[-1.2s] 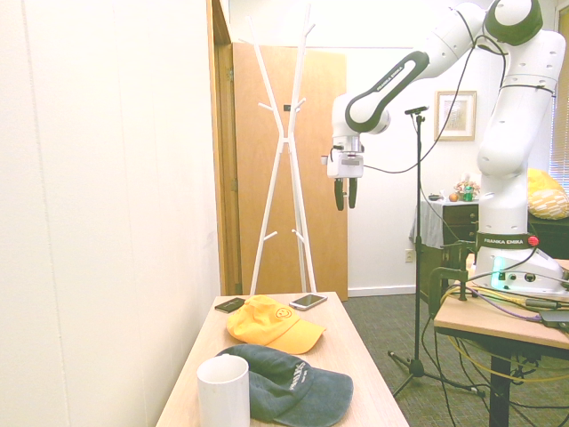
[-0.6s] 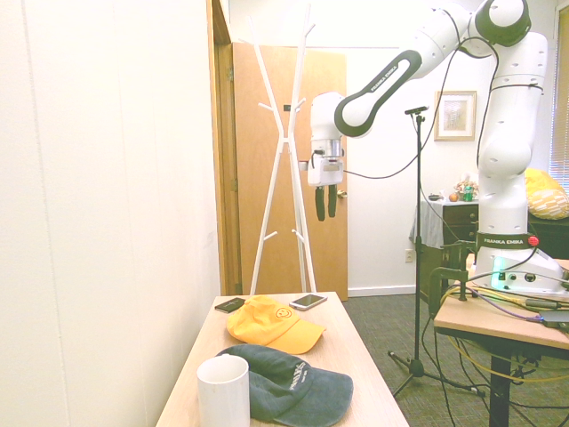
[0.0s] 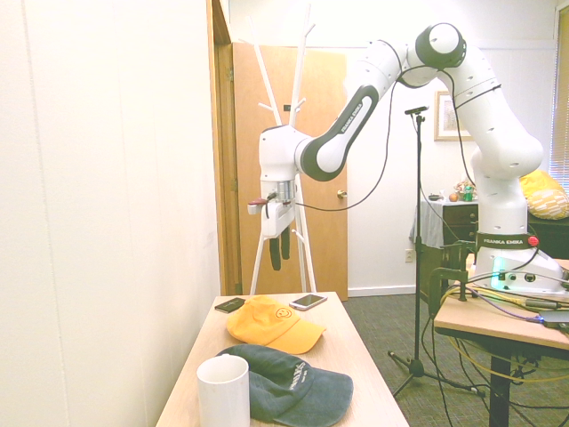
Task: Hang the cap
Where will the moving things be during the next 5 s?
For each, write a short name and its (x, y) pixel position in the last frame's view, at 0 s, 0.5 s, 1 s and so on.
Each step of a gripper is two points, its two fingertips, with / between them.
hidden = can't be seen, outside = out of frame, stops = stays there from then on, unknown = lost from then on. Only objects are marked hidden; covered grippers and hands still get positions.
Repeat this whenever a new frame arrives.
robot gripper: (276, 270)/(285, 259) (249, 294)/(260, 281) (231, 311)/(242, 298) (233, 308)/(240, 300) (237, 307)/(240, 303) (235, 305)/(238, 301) (237, 303)/(239, 299) (239, 301)/(241, 297) (240, 304)/(246, 296) (241, 307)/(251, 294) (243, 307)/(251, 295)

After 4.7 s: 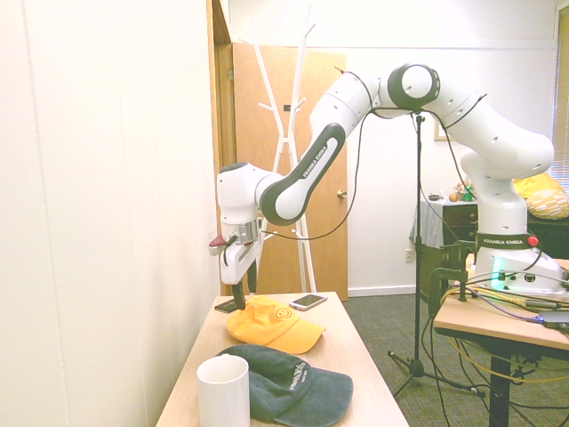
yellow smiley cap: (274, 326) (274, 325) (273, 323) (256, 299) (259, 197) (276, 125) (297, 93) (303, 103) (301, 120) (300, 133) (300, 136)
robot gripper: (241, 309)/(252, 294) (244, 305)/(251, 296) (246, 303)/(249, 298) (240, 266)/(243, 263) (254, 167)/(257, 165) (274, 97)/(276, 95) (295, 64)/(298, 62) (300, 76)/(302, 74) (299, 93)/(302, 90) (296, 106)/(301, 101) (285, 125)/(295, 118)

